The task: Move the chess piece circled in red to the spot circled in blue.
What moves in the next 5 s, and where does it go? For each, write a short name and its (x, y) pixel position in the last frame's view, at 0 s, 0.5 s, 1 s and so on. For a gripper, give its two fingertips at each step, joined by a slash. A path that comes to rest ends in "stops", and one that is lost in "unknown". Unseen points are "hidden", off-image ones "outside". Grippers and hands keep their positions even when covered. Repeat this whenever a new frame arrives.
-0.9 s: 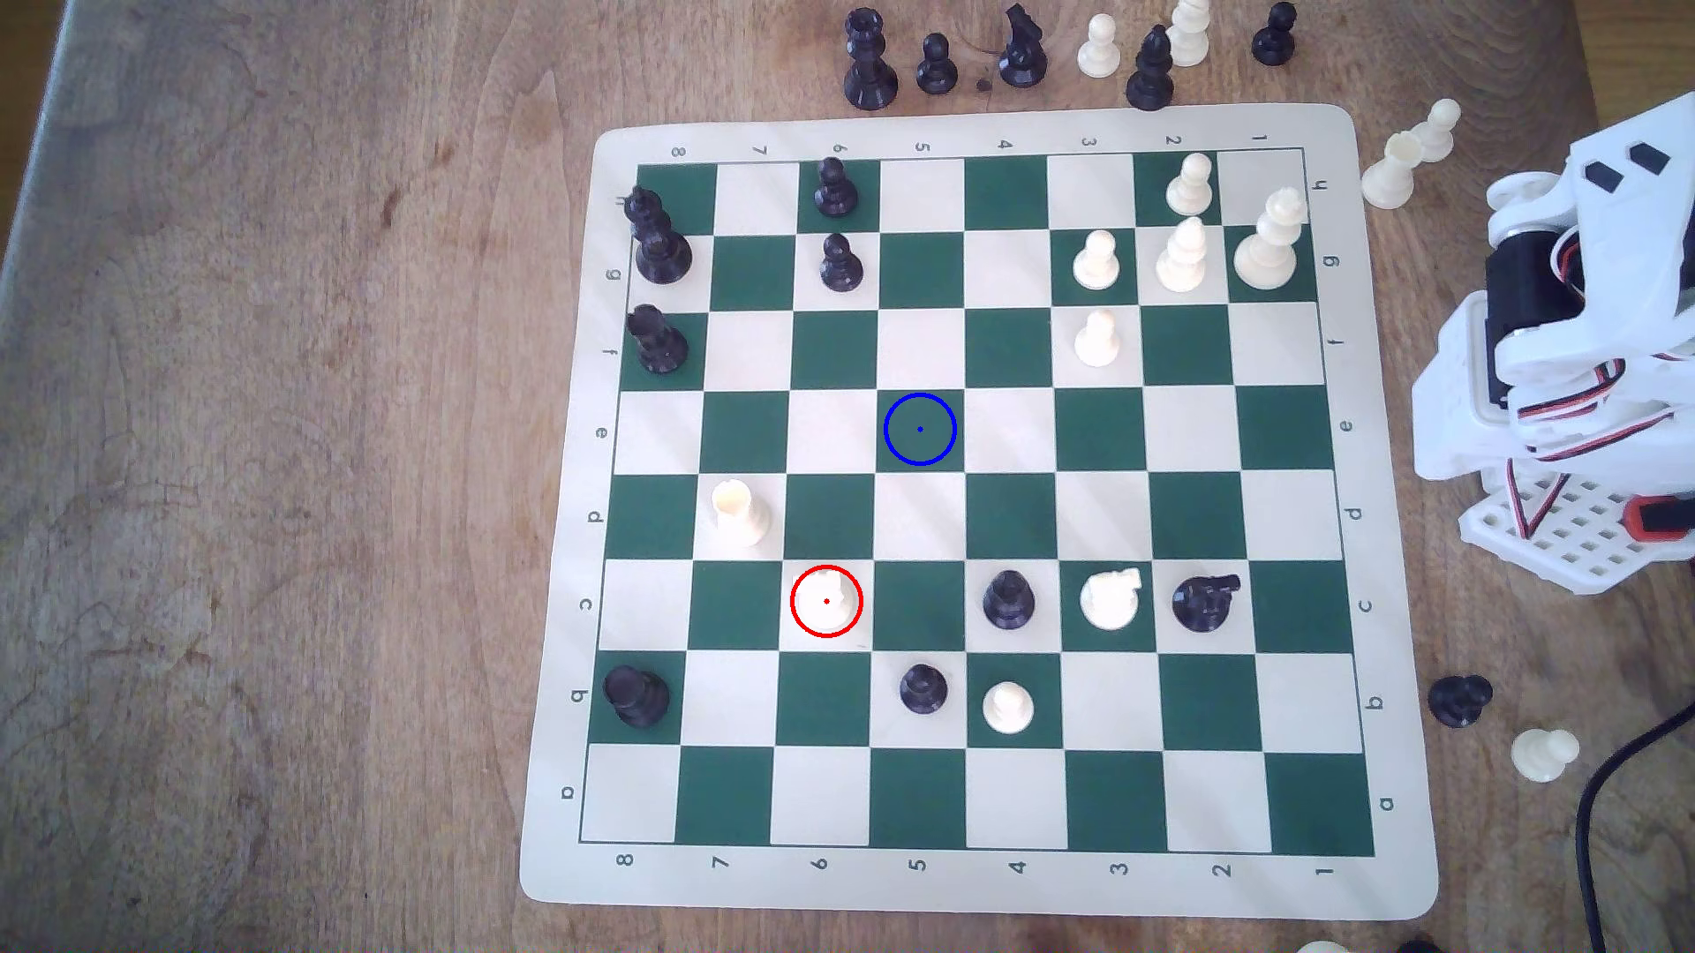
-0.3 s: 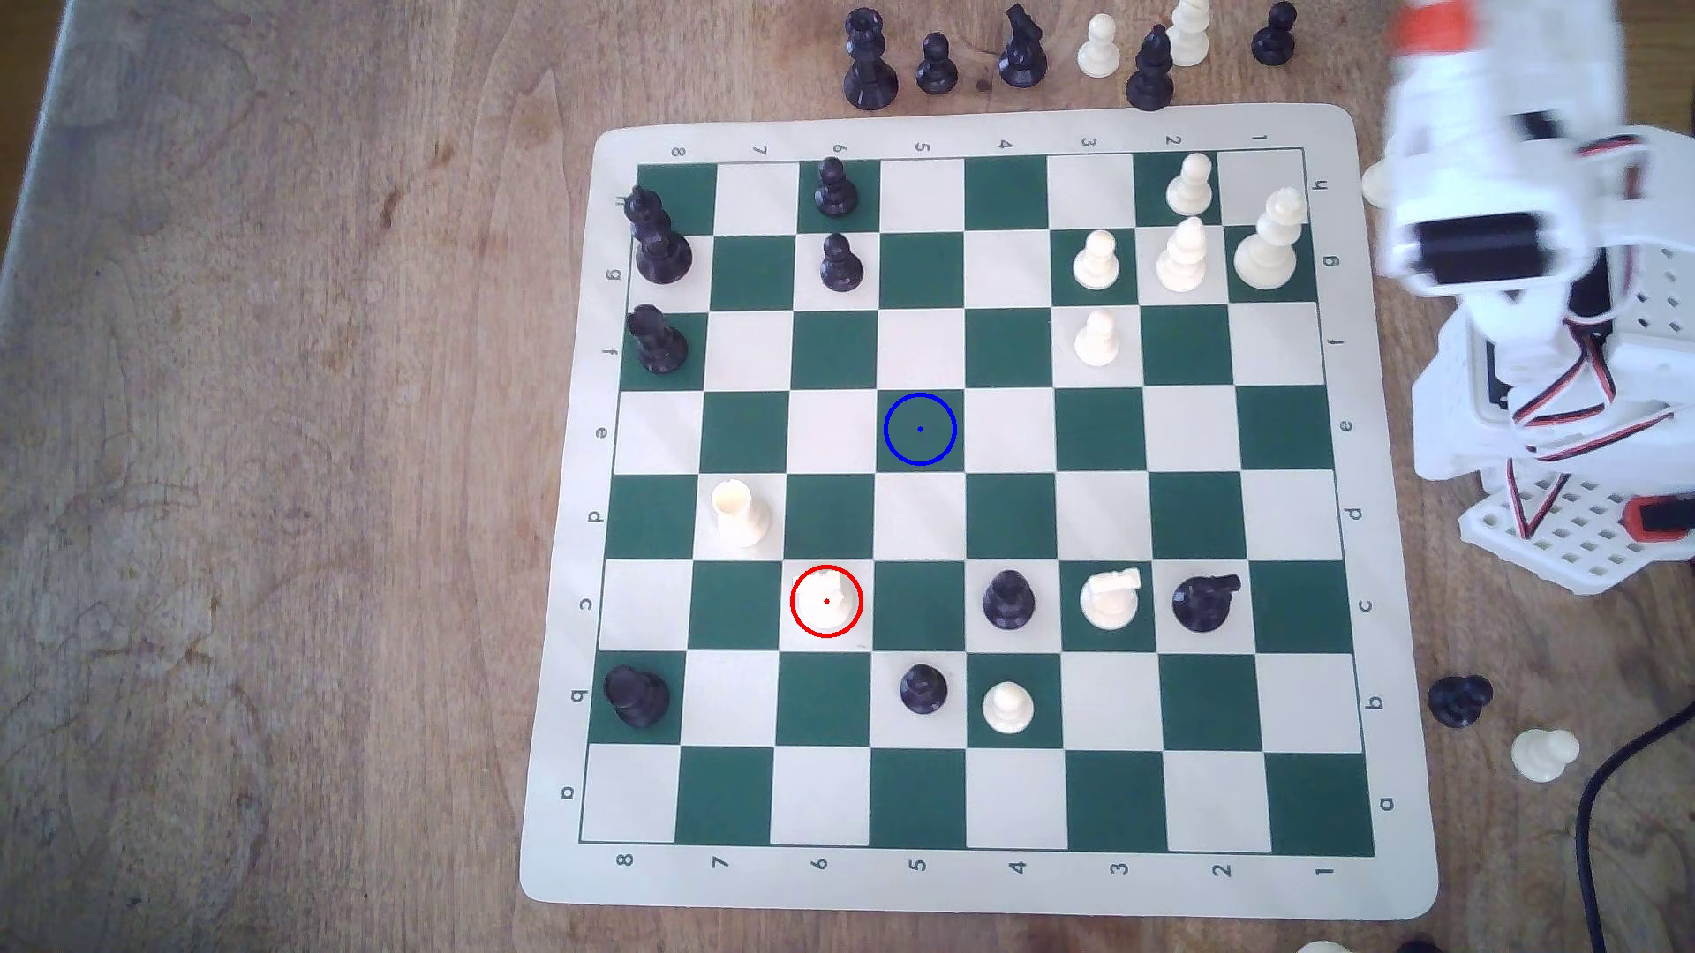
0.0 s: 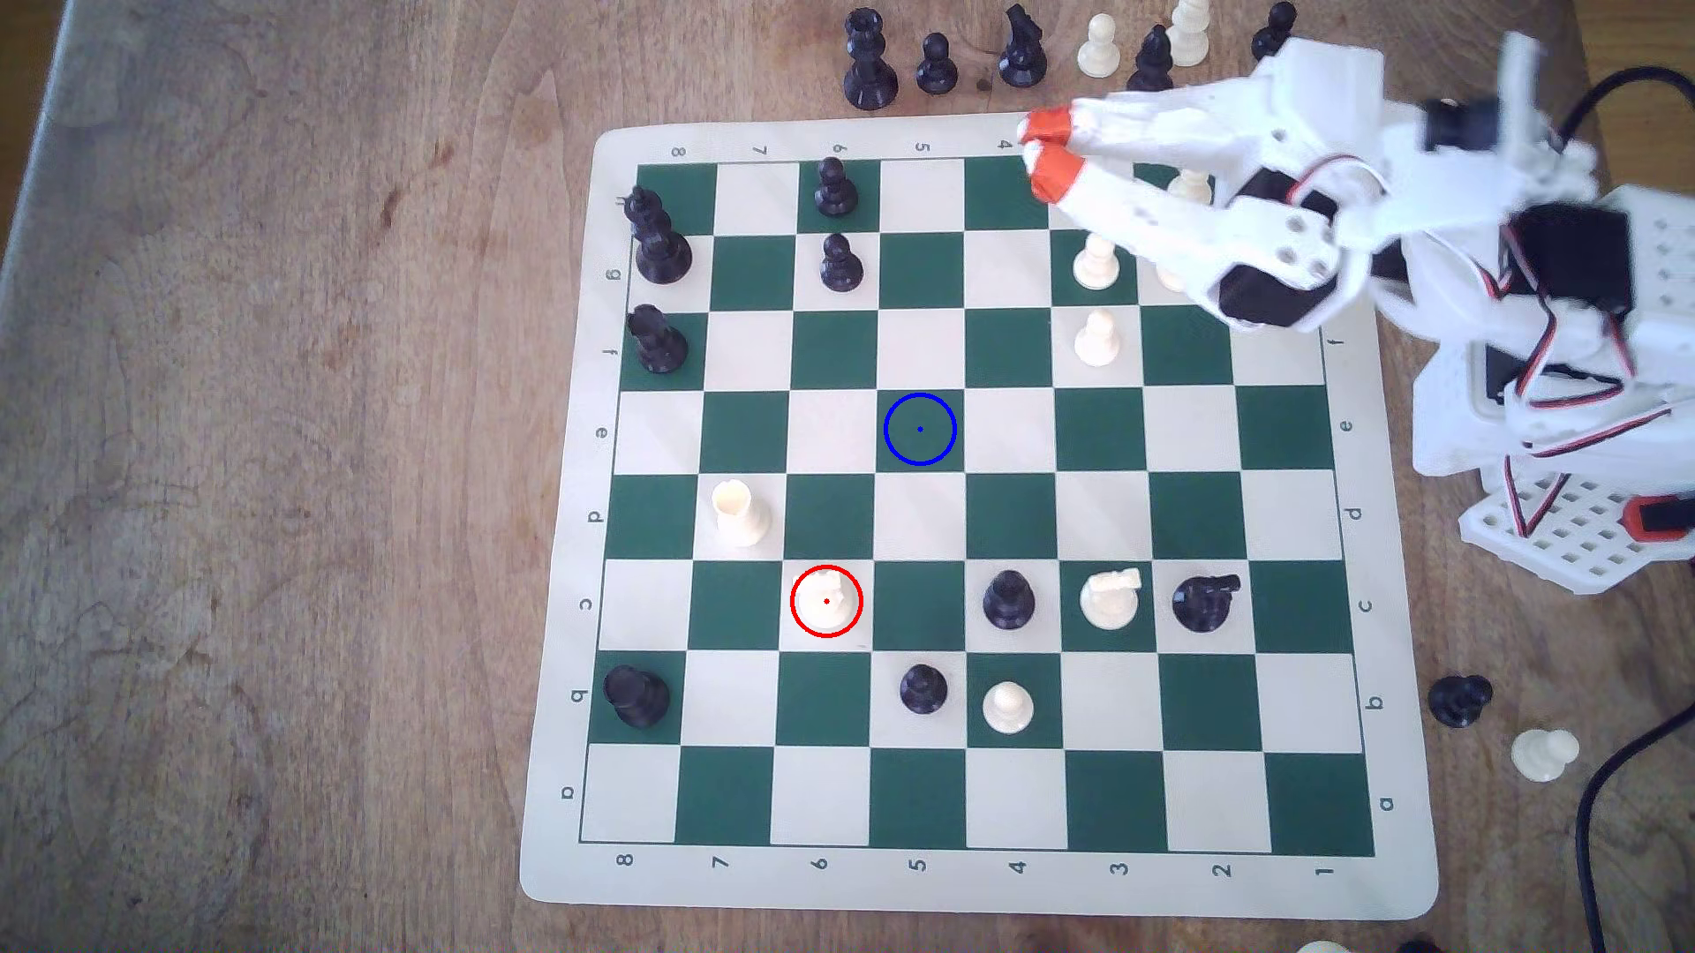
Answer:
white chess knight: (826, 598) (826, 598) (826, 598) (826, 598) (826, 598) (826, 598) (826, 598) (828, 555) (875, 467) (920, 420) (919, 418)
gripper: (1031, 128)/(1031, 129) (907, 294)/(908, 306) (891, 437)/(904, 481) (866, 513)/(880, 567) (836, 534)/(846, 583) (816, 577)/(826, 623) (804, 579)/(808, 594) (802, 588)/(804, 595) (880, 442)/(881, 450) (894, 378)/(895, 385) (902, 401)/(902, 408)

